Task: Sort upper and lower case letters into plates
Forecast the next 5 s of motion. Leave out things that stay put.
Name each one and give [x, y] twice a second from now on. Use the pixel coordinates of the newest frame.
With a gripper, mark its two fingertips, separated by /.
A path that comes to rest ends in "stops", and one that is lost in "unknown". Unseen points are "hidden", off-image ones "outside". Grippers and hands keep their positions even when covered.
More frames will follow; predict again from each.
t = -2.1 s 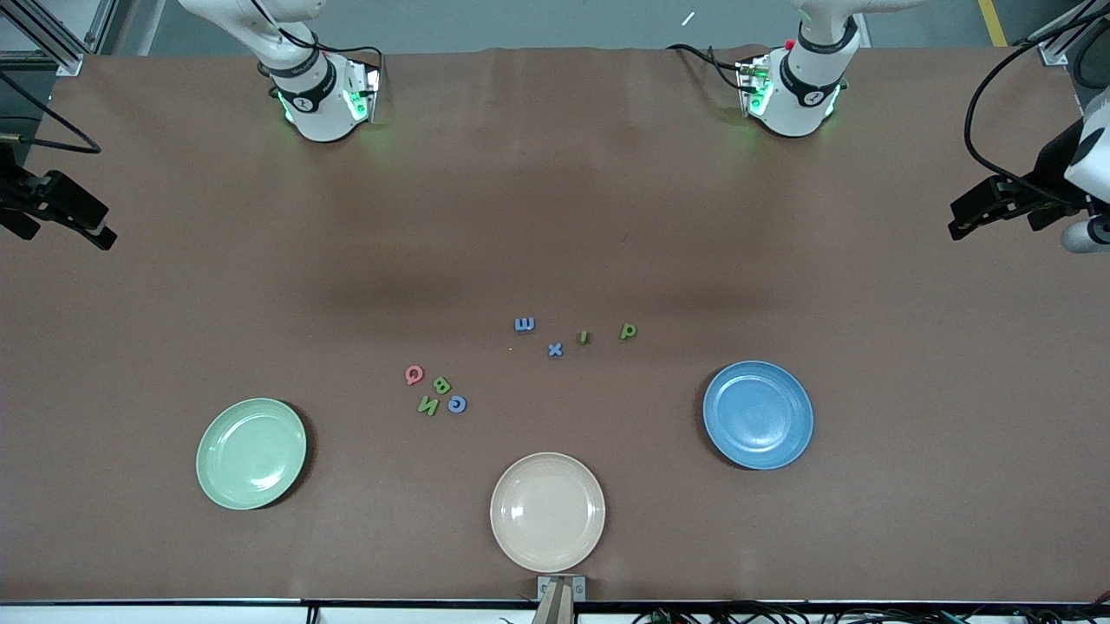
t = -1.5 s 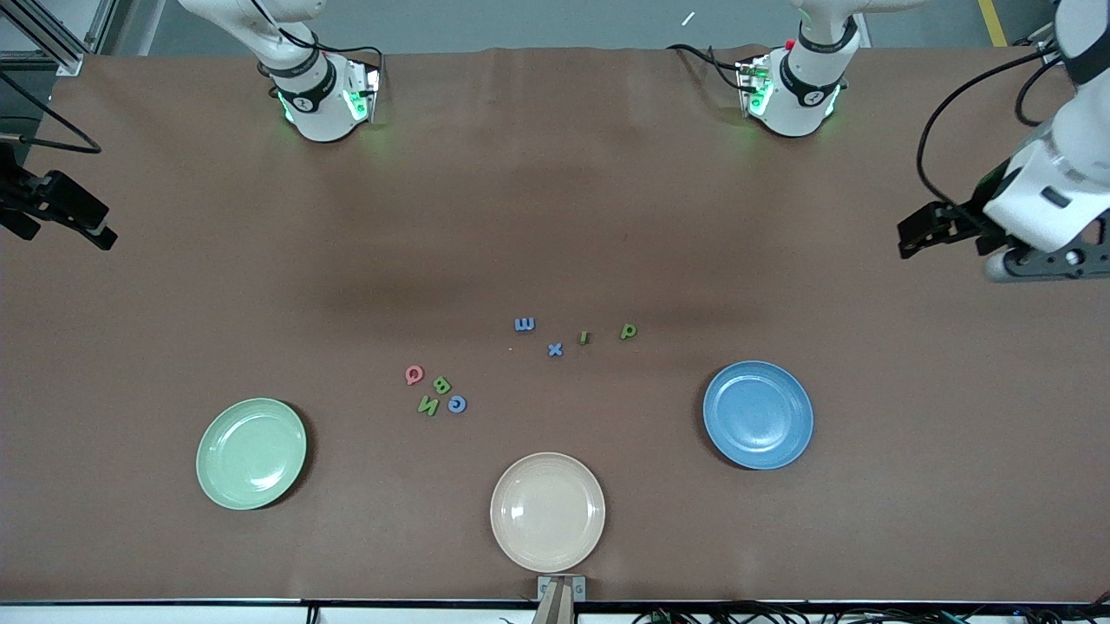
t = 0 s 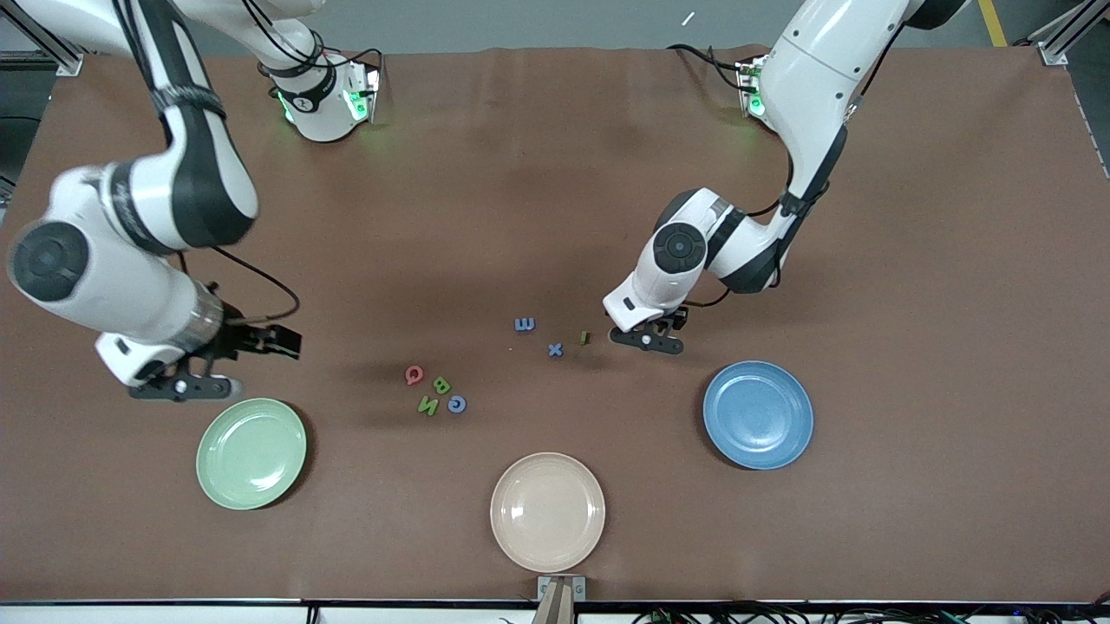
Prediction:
robot's left gripper: [620, 320]/[658, 328] [616, 324]/[643, 330] [618, 335]/[635, 339] [640, 353]/[653, 355] [746, 396]/[760, 395] [728, 400]/[762, 398] [619, 356]/[666, 362] [565, 327]/[605, 333] [579, 331]/[599, 334] [585, 334]/[593, 335] [588, 337]/[593, 338]
robot's right gripper: [237, 353]/[294, 353] [335, 393]/[381, 397] [382, 383]/[427, 387] [385, 370]/[428, 373] [399, 366]/[436, 369] [403, 369]/[428, 371] [402, 373]/[425, 375] [403, 376]/[421, 378] [372, 394]/[390, 395] [254, 437]/[276, 436] [224, 452]/[268, 451]

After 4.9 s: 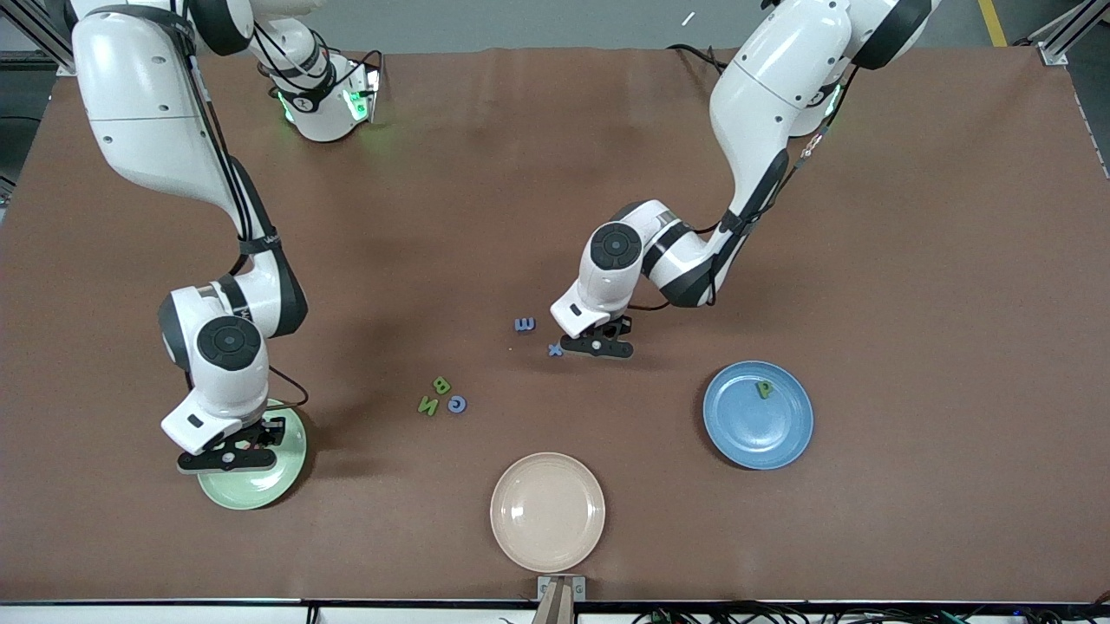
green letter B: [441, 385] [441, 385] hidden [441, 385] [440, 386] [439, 386] [388, 401] [328, 419] [269, 437] stops
robot's left gripper: [589, 337]/[593, 338] [580, 337]/[600, 340] [574, 347]/[593, 350] [586, 351]/[591, 352] [694, 398]/[700, 397] [744, 410]/[768, 407] [604, 362]/[651, 359] [548, 348]/[584, 342] [542, 353]/[569, 349] [549, 352]/[561, 350] [612, 388]/[624, 383]
robot's right gripper: [216, 453]/[261, 452] [341, 423]/[378, 426] [409, 383]/[443, 392] [423, 368]/[456, 378] [427, 375]/[458, 384] [432, 379]/[452, 385] [431, 383]/[447, 388] [361, 405]/[379, 409] [256, 430]/[276, 431] [247, 438]/[287, 439] [363, 419]/[400, 423]

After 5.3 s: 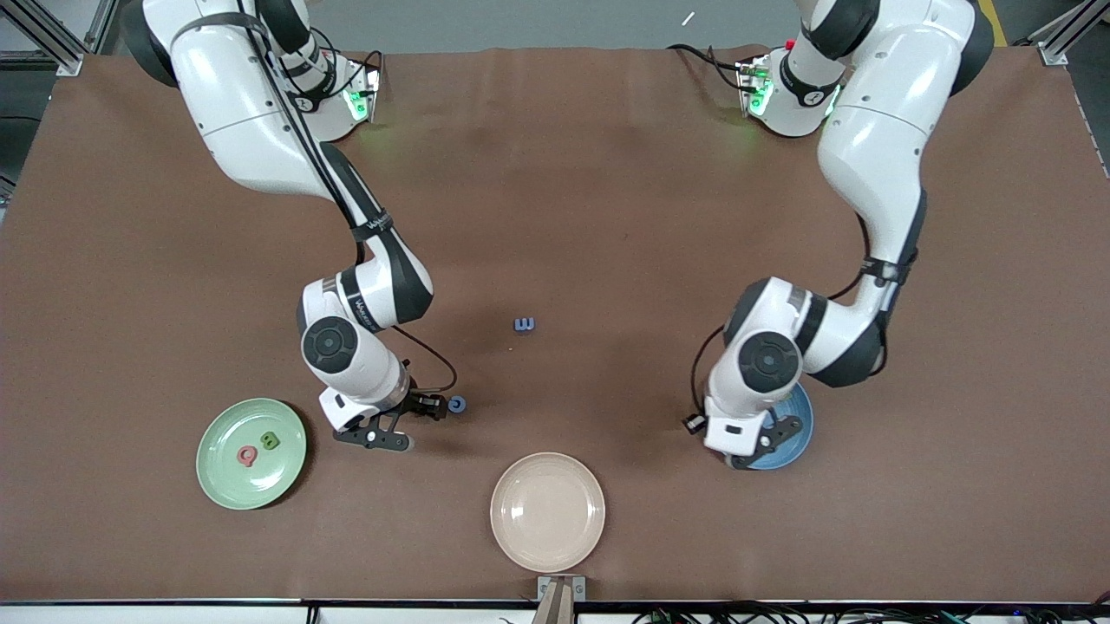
green letter N: hidden hidden [427, 407] hidden hidden [286, 439] stops
blue letter m: [524, 324] [524, 324] [524, 324] hidden hidden hidden hidden hidden hidden hidden [782, 418]
robot's left gripper: [701, 420]/[713, 413] [729, 429]/[748, 416] [623, 394]/[665, 371] [520, 338]/[563, 328] [507, 319]/[539, 314] [512, 326]/[538, 322] [516, 325]/[534, 322] [568, 352]/[587, 346] [707, 393]/[727, 384] [780, 416]/[803, 404] [798, 439]/[845, 414]
robot's right gripper: [402, 411]/[437, 416] [406, 405]/[440, 411] [416, 406]/[435, 409] [380, 416]/[396, 418] [270, 435]/[289, 434] [264, 440]/[305, 439] [384, 414]/[420, 421] [431, 405]/[466, 412] [446, 400]/[479, 406] [455, 406]/[472, 408] [410, 417]/[427, 419]

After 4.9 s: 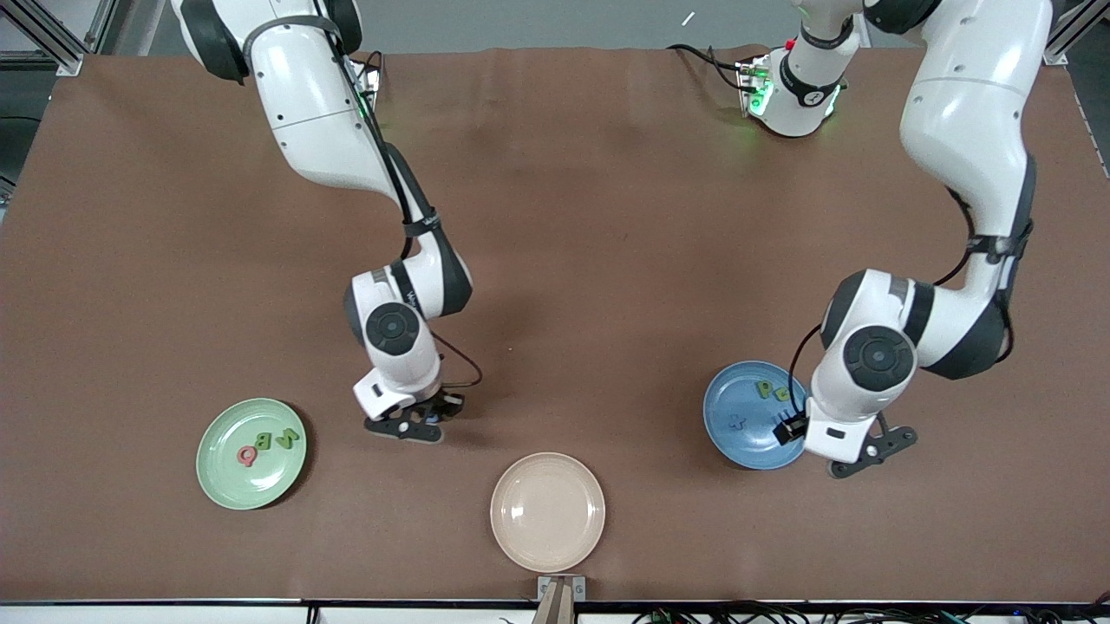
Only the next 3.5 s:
robot's left gripper: [791, 437]/[838, 413] [877, 400]/[938, 374] [939, 314]/[1011, 297] [935, 241]/[1006, 234] [904, 227]/[975, 224] stops
robot's right gripper: [423, 414]/[440, 416] [293, 438]/[312, 437] [249, 440]/[283, 439] [221, 438]/[276, 437] [141, 379]/[202, 381] [62, 302]/[133, 303] [43, 240]/[117, 241] [61, 218]/[134, 218]

